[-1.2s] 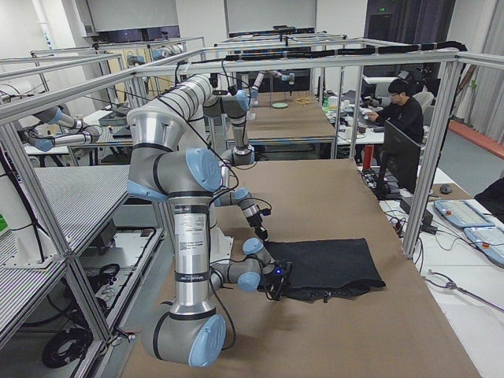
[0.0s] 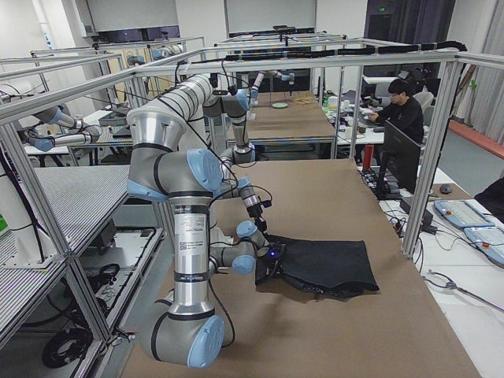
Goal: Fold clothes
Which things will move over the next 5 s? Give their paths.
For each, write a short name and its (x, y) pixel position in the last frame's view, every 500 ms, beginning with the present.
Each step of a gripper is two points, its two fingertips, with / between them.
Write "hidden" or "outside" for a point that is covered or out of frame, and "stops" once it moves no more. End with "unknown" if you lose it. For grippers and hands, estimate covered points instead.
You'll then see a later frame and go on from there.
black garment: (318, 267) (319, 266) (320, 264) (326, 265) (330, 266) (333, 268) stops
left gripper: (263, 232)/(265, 231) (281, 221)/(283, 219) (298, 210)/(301, 208) (322, 211)/(325, 209) (334, 218)/(337, 216) (344, 226)/(347, 224) (347, 228)/(350, 225) stops
right gripper: (269, 277)/(272, 276) (282, 271)/(285, 270) (295, 265)/(298, 264) (307, 267)/(311, 265) (319, 274)/(322, 273) (330, 282)/(333, 281) (323, 277)/(328, 276) (317, 272)/(322, 270) (318, 271)/(323, 268) (320, 269)/(325, 266) (329, 271)/(334, 268)

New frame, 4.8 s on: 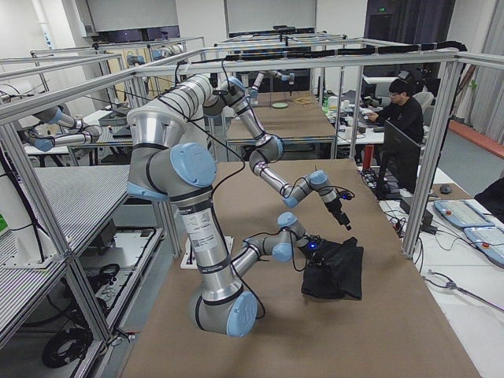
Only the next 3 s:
left gripper: (348, 231)/(350, 227) (348, 231)/(349, 227) (347, 231)/(349, 227) (347, 230)/(348, 226) (339, 212)/(341, 208) (331, 193)/(333, 189) (324, 173)/(325, 169)
right gripper: (320, 268)/(325, 265) (341, 277)/(345, 273) (361, 285)/(365, 281) (356, 281)/(362, 278) outside outside outside

